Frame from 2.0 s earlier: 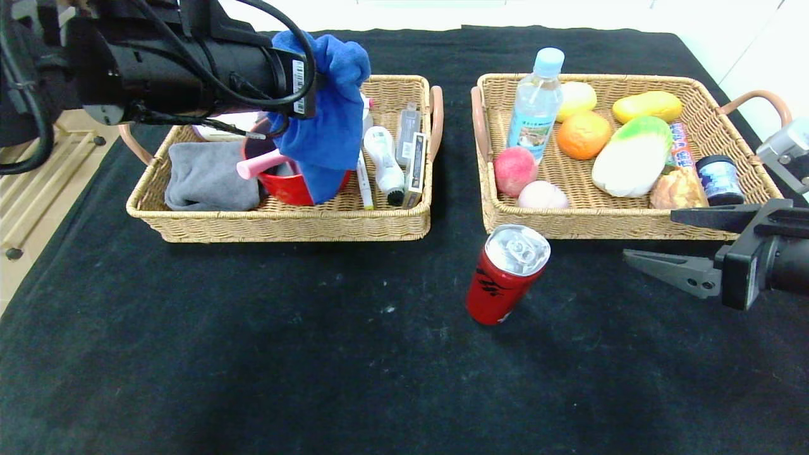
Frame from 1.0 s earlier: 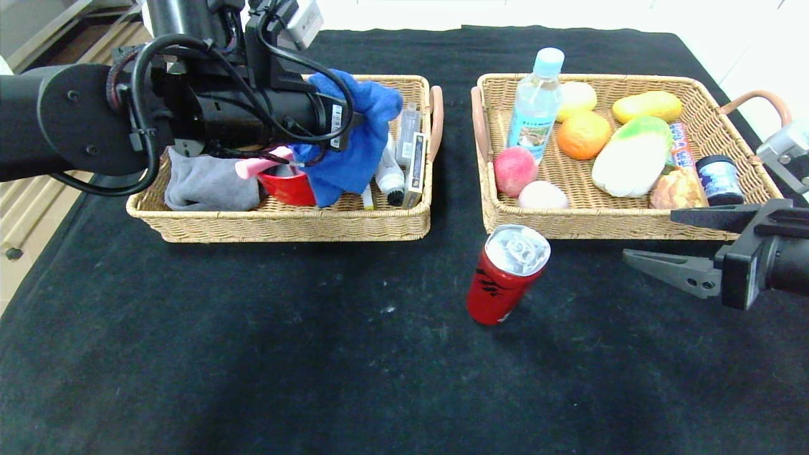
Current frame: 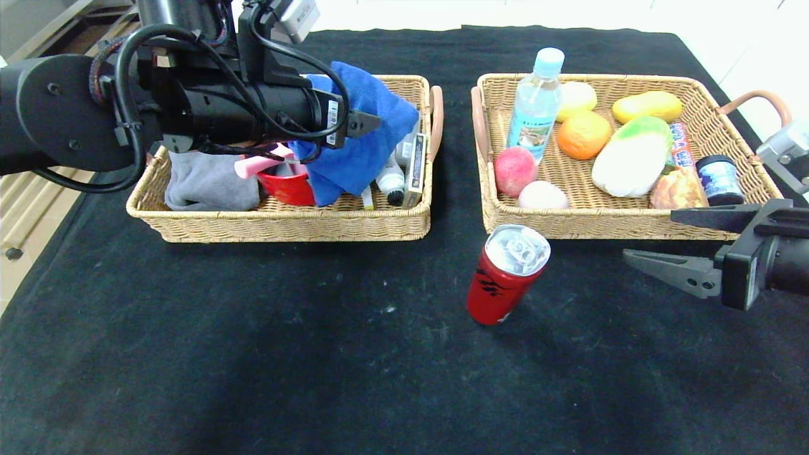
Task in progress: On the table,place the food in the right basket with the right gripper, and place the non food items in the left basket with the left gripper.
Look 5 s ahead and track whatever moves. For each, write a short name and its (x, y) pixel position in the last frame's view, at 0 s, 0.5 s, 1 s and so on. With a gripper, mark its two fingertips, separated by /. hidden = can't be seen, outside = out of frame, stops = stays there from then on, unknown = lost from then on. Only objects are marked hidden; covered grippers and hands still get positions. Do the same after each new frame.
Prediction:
left gripper: (382, 121)/(354, 82) (379, 120)/(349, 82) (358, 159)/(310, 120) (336, 201)/(269, 160) (306, 264)/(237, 212) (290, 284)/(220, 227) (284, 286)/(212, 227) stops
right gripper: (623, 254)/(670, 215) (623, 254)/(670, 215) (622, 253)/(668, 215) (620, 253)/(666, 215) (615, 252)/(661, 215) (603, 257)/(652, 219) (585, 269)/(635, 227) (558, 300)/(605, 244) (524, 323)/(570, 260) (498, 320)/(548, 257) (476, 302)/(533, 243)

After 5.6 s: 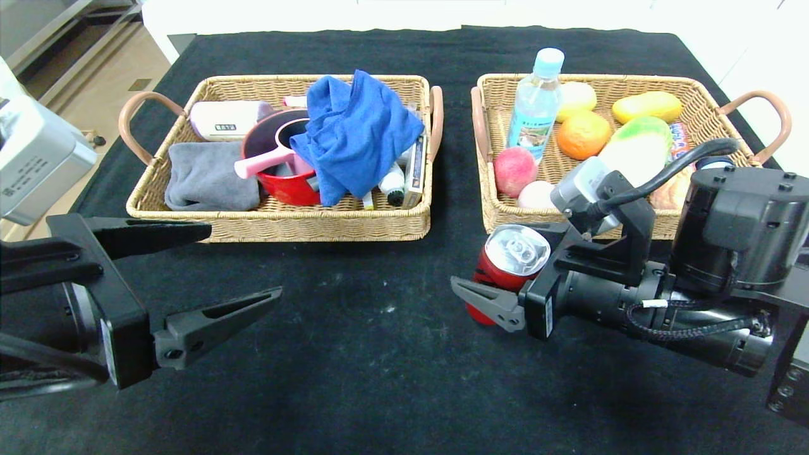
red soda can: (507, 274) (507, 273) (507, 273) (510, 267) (559, 203) (607, 138) (651, 85) (651, 68) (644, 75) (638, 98) (627, 121)
orange: (584, 135) (584, 135) (584, 135) (584, 135) (584, 135) (584, 135) (584, 135) (584, 135) (581, 136) (575, 136) (567, 134)
left gripper: (283, 291)/(212, 230) (284, 292)/(214, 231) (285, 293)/(215, 232) (286, 295)/(216, 233) (288, 297)/(219, 235) (291, 300)/(222, 237) stops
right gripper: (450, 282)/(516, 226) (453, 278)/(514, 228) (457, 273)/(513, 230) (463, 265)/(515, 227) (511, 194)/(562, 165) (559, 123)/(610, 102) (607, 65)/(655, 51) (615, 48)/(658, 37) (613, 45)/(659, 34) (611, 49)/(666, 35) (608, 53)/(672, 36)

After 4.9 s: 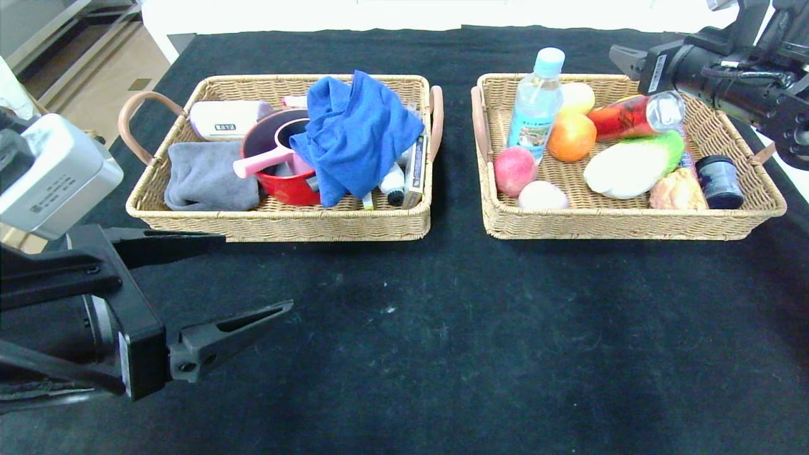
red soda can: (633, 118) (591, 140) stops
orange: (570, 136) (550, 120) stops
left gripper: (295, 303)/(227, 240) (295, 303)/(227, 240) (294, 302)/(226, 239) (290, 299)/(222, 236) (286, 296)/(216, 233) (268, 299)/(195, 233) (209, 331)/(130, 260) (121, 372)/(33, 297) outside outside outside
right gripper: (609, 52)/(673, 35) (603, 59)/(666, 42) (603, 68)/(665, 50) (609, 87)/(669, 68) (619, 124)/(681, 105) (654, 177)/(718, 156) (707, 245)/(771, 215) outside outside outside outside

